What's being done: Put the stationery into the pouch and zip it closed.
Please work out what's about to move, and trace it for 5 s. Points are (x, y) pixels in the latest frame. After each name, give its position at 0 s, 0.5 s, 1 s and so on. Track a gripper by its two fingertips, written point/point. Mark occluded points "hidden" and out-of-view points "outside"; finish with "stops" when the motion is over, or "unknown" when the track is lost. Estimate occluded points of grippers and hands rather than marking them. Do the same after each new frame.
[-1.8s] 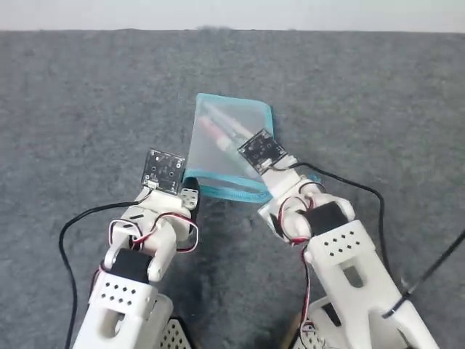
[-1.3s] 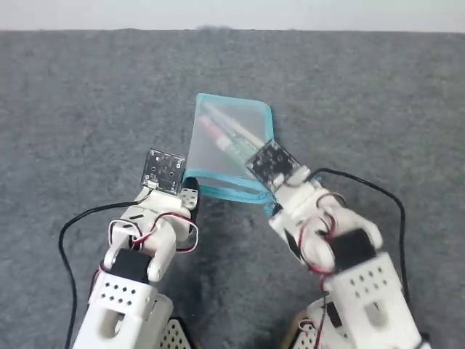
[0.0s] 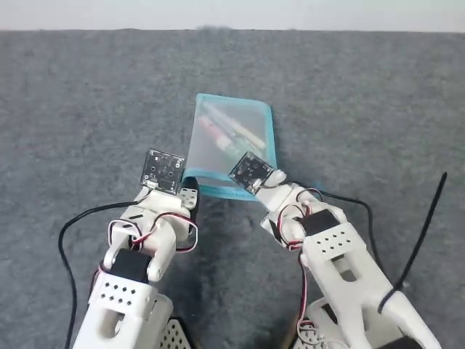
translucent mesh zipper pouch with blue trim: (232, 149) (242, 158) (251, 166) (250, 168) (244, 163) (242, 160) (240, 155) (237, 149) (241, 129) (242, 124) (242, 137)
left gripper: (185, 177)/(190, 177) (183, 176)/(188, 177) (182, 175)/(187, 177) (183, 176)/(188, 177) (184, 177)/(189, 178) (184, 177)/(189, 178) (183, 176)/(188, 177) (182, 174)/(187, 175) (180, 164)/(205, 169) (194, 170)/(235, 185) (207, 175)/(240, 189)
right gripper: (263, 197)/(268, 193) (243, 212)/(247, 208) (225, 224)/(229, 219) (220, 234)/(229, 215) (232, 238)/(253, 200) (242, 226)/(271, 185) (241, 209)/(266, 173) (247, 191)/(260, 177) (247, 159)/(252, 155) (248, 146)/(254, 142) (247, 163)/(252, 159)

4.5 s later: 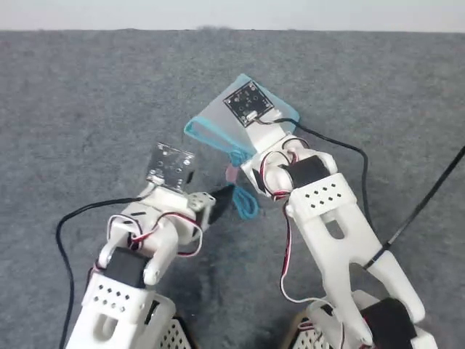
translucent mesh zipper pouch with blue trim: (242, 124) (242, 137) (241, 148) (256, 147) (267, 147) (283, 154) (302, 163) (320, 171) (323, 173) stops
left gripper: (194, 170)/(235, 185) (207, 175)/(240, 189) (214, 184)/(224, 188) (207, 183)/(212, 185) (195, 178)/(200, 180) (191, 176)/(205, 180) (189, 173)/(215, 181) (187, 171)/(225, 182) (176, 167)/(220, 178) (176, 191)/(207, 198) (180, 207)/(193, 210)
right gripper: (248, 146)/(254, 142) (247, 163)/(252, 159) (246, 176)/(251, 173) (264, 184)/(269, 180) (281, 186)/(286, 183) (297, 192)/(313, 183) (313, 198)/(344, 183) (330, 205)/(374, 183) (332, 215)/(365, 204) (335, 224)/(350, 220) (349, 228)/(357, 226)

